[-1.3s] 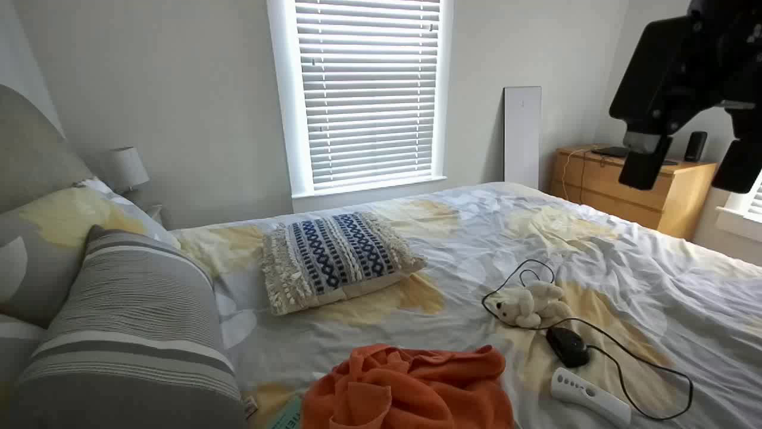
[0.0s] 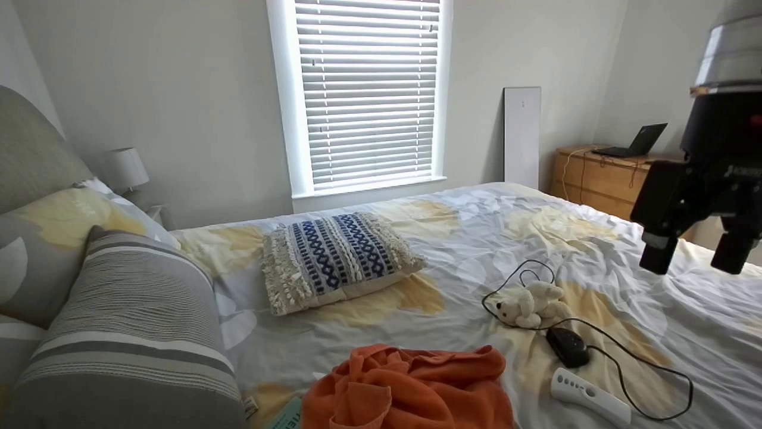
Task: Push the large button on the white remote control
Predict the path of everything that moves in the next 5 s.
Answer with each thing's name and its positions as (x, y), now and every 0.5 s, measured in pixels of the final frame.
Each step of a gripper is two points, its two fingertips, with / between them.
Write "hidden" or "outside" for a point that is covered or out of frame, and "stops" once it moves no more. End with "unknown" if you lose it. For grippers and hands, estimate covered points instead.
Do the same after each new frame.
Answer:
gripper: (722, 271)/(657, 273) (682, 308)/(631, 311) (679, 318)/(629, 322) (676, 334)/(627, 339) (643, 376)/(617, 380) (633, 388)/(633, 388) (635, 394)/(635, 394) (620, 397)/(620, 397) (607, 394)/(607, 394) (601, 397)/(600, 397) (595, 396)/(595, 396)

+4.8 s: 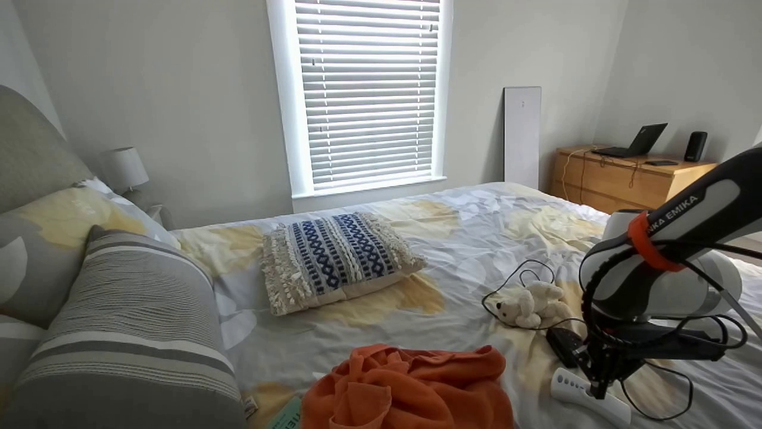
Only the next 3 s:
gripper: (598, 396)/(597, 396) (596, 398)/(595, 398) (597, 404)/(597, 404) (597, 401)/(596, 401) (589, 371)/(588, 371) (609, 348)/(595, 352) (613, 282)/(579, 299)

